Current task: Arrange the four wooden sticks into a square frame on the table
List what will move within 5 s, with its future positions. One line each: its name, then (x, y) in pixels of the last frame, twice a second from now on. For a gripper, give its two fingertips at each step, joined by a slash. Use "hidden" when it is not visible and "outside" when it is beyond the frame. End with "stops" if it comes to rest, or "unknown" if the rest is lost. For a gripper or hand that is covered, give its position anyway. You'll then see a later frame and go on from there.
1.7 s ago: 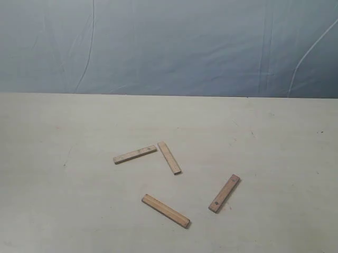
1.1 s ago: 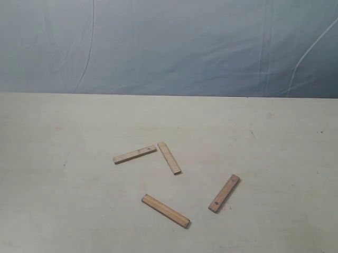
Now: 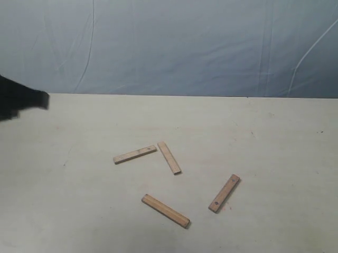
tan plain wooden stick: (166, 211) (166, 211) (166, 211) (166, 211) (167, 210) (167, 210) (167, 210) (148, 194) (133, 164) (123, 164) (124, 168)
robot's left gripper: (12, 111)/(21, 112) (122, 183)/(151, 172) (150, 210)/(174, 194) (154, 211)/(178, 198) (159, 199)/(159, 199) (146, 198)/(170, 192) (156, 209)/(178, 205) (145, 194)/(156, 192) (129, 163)/(139, 159) (120, 168)/(129, 165) (121, 168)/(131, 166)

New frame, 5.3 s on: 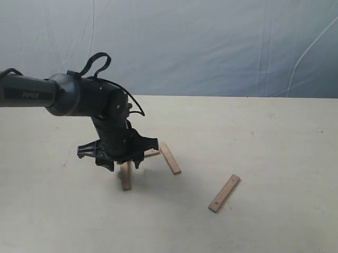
pale plain wooden stick: (169, 158) (169, 158) (169, 158) (169, 158) (169, 158) (169, 158) (169, 158) (169, 158) (171, 148) (154, 157) (160, 164)
robot's left gripper: (114, 168)/(138, 165) (90, 96)/(90, 96) outside outside outside outside stops
robot's right gripper: outside outside outside outside (230, 92)/(230, 92) (182, 141)/(200, 135) (161, 156)/(178, 148) (164, 161)/(174, 157) (165, 148)/(174, 146) (149, 156)/(159, 154) (149, 162)/(158, 160)

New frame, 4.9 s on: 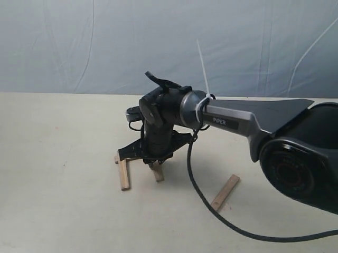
pale wooden stick with dots: (137, 156) (159, 160) (181, 165) (190, 163) (190, 158) (171, 152) (166, 157) stops
pale plain wooden stick: (155, 163) (182, 164) (209, 166) (219, 164) (217, 160) (194, 160) (184, 167) stops
tan plain wooden stick: (123, 170) (152, 175) (181, 180) (193, 179) (192, 173) (164, 165) (153, 169) stops
brown wooden stick with dots: (224, 193) (224, 193) (224, 193) (221, 188) (216, 180) (183, 177) (170, 182) stops
robot's right gripper: (149, 164)/(158, 162) (174, 137)/(183, 133) (213, 164)/(220, 159) (216, 171)/(222, 165) (215, 165)/(221, 160) (188, 158)/(198, 157) (177, 171)/(187, 172) (214, 147)/(214, 147) (331, 166)/(331, 166) outside outside

